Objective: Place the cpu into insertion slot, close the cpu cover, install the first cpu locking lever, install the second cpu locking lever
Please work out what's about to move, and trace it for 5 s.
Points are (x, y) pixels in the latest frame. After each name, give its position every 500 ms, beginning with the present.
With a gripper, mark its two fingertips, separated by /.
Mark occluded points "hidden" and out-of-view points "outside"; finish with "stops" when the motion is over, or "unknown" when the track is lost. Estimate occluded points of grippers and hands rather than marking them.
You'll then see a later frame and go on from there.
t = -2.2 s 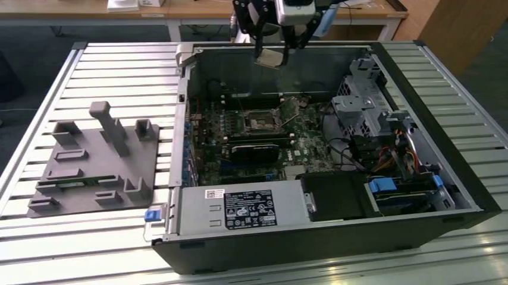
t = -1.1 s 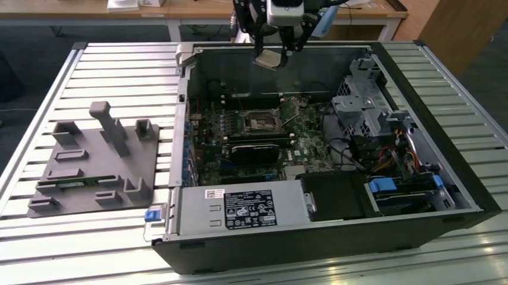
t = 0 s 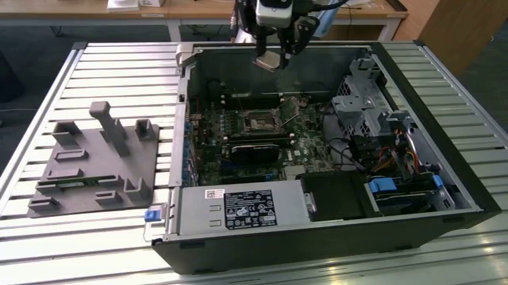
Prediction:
silver square CPU chip: (269, 61) (269, 62) (269, 63) (269, 64) (270, 65) (270, 67) (270, 68) (270, 70) (270, 72) (270, 74) (270, 77)
gripper: (281, 74)/(262, 64) (281, 75)/(263, 64) (281, 76)/(264, 64) (281, 78)/(266, 65) (280, 79)/(267, 66) (280, 81)/(268, 67) (279, 83)/(269, 69) (279, 85)/(270, 70) (278, 87)/(271, 72) (277, 90)/(271, 75) (276, 93)/(271, 78)

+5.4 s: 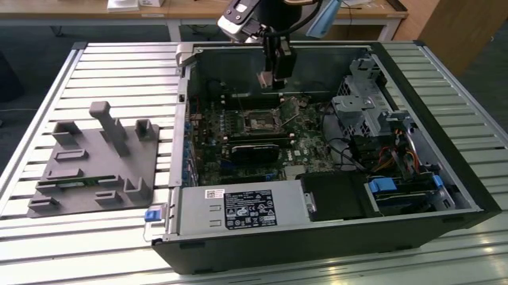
silver square CPU chip: (270, 79) (269, 81) (269, 83) (269, 84) (268, 86) (268, 88) (268, 90) (267, 92) (267, 94) stops
gripper: (276, 95)/(271, 80) (276, 97)/(270, 82) (276, 98)/(270, 83) (276, 100)/(270, 85) (276, 101)/(270, 86) (275, 102)/(270, 87) (274, 103)/(269, 89) (273, 105)/(268, 90) (273, 108)/(268, 93) (272, 110)/(267, 96) (272, 112)/(267, 98)

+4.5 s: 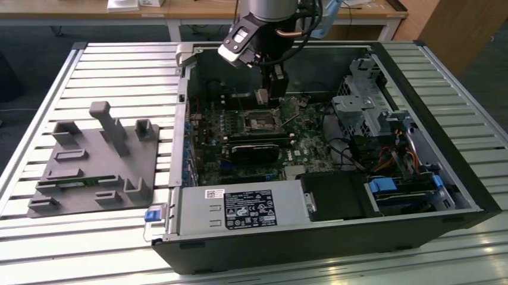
silver square CPU chip: (267, 97) (266, 97) (266, 98) (266, 99) (266, 100) (265, 103) (265, 105) (264, 107) (263, 109) stops
gripper: (272, 110)/(267, 96) (272, 112)/(267, 98) (272, 113)/(267, 98) (272, 113)/(267, 99) (271, 115)/(267, 100) (271, 117)/(266, 102) (270, 119)/(266, 105) (269, 121)/(265, 106) (268, 123)/(264, 108) stops

